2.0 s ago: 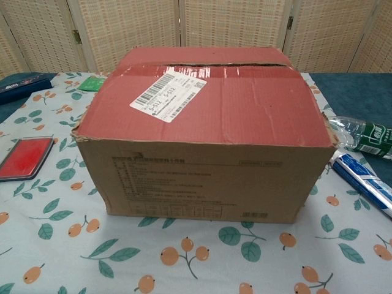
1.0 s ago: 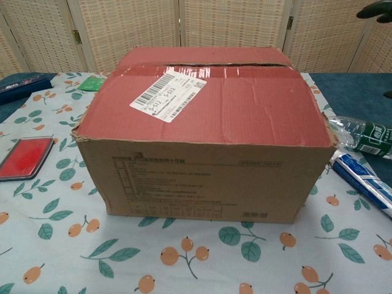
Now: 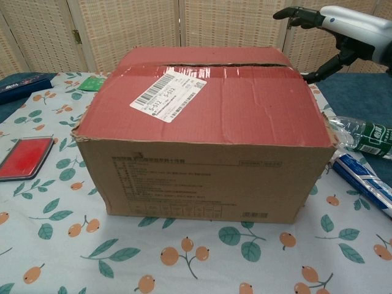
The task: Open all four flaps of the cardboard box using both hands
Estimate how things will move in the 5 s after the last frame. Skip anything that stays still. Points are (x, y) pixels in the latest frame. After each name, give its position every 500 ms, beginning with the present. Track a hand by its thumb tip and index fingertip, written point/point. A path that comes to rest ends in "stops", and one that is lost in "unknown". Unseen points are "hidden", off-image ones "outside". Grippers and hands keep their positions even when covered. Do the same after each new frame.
cardboard box with red flaps: (204, 135) (204, 134) (203, 120) (204, 119) (204, 130) (204, 135) stops
right robot hand: (299, 78)/(274, 17) (285, 66)/(261, 7) (266, 24)/(251, 0) outside (262, 0)/(250, 0) outside outside (337, 0)/(309, 0) (316, 11)/(288, 17) (313, 14)/(281, 26) (319, 15)/(284, 34)

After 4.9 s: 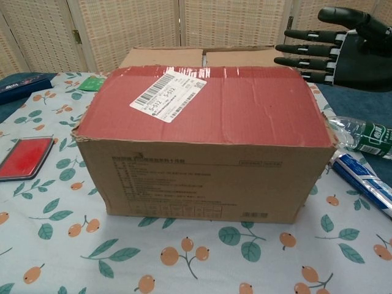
cardboard box with red flaps: (204, 135) (204, 135) (205, 129) (205, 110) (201, 108) (202, 142) (202, 162) (201, 168) stops
right robot hand: (318, 15)/(285, 33) (322, 15)/(282, 37) (337, 0)/(292, 7) outside outside (383, 0)/(327, 40) (386, 41)/(325, 46) (354, 69)/(295, 44) (281, 29)/(247, 41) (234, 34)/(222, 71) (213, 64)/(207, 94)

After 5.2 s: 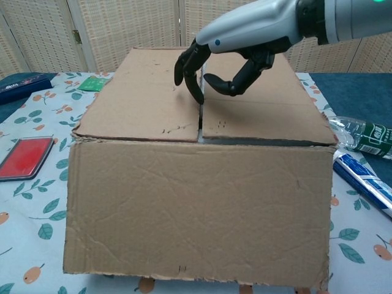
cardboard box with red flaps: (201, 168) (201, 168) (202, 167) (214, 163) (214, 160) (218, 152) (227, 151) (228, 156) (218, 165) stops
right robot hand: (205, 76)/(202, 103) (205, 78)/(202, 105) (213, 74)/(209, 102) (241, 36)/(233, 68) (269, 0)/(257, 38) outside outside outside outside outside outside

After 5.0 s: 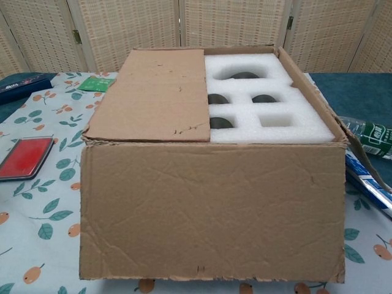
cardboard box with red flaps: (218, 165) (218, 165) (218, 165) (218, 165) (218, 165) (218, 165) (218, 165) (218, 165) (216, 165) (209, 162) (208, 158)
left robot hand: outside (15, 56)/(68, 50) (58, 17)/(104, 50) (119, 7)/(149, 35) (164, 8)/(185, 22) (200, 27)/(216, 69) (218, 51)/(229, 87) (207, 63)/(216, 95) (194, 63)/(203, 92) (186, 47)/(195, 77) (172, 3)/(183, 41)

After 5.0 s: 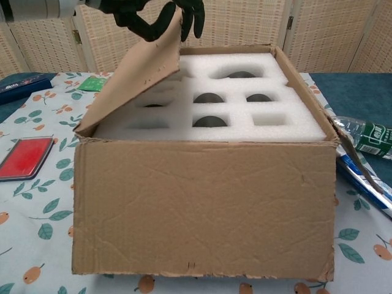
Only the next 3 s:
cardboard box with red flaps: (208, 158) (208, 157) (202, 151) (194, 149) (194, 152) (206, 163) (206, 163)
left robot hand: (172, 3)/(183, 41) (141, 0)/(154, 6) outside outside outside outside outside

